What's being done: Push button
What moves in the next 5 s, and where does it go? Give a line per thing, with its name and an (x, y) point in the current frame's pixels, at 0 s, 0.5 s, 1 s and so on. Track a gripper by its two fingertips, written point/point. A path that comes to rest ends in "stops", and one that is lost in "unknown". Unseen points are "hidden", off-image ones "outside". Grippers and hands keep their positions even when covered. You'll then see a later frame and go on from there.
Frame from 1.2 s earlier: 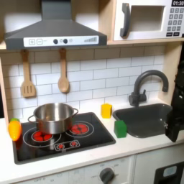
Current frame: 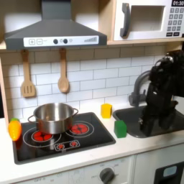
gripper: (146, 133)/(160, 127) (125, 128)/(140, 122) (111, 115)/(125, 111) (99, 97)/(114, 93) (93, 87)/(98, 86) (87, 77)/(87, 77) (79, 65)/(79, 65) (73, 52)/(73, 52) (72, 45)/(72, 45) (67, 43)/(67, 43) (61, 41)/(61, 41)

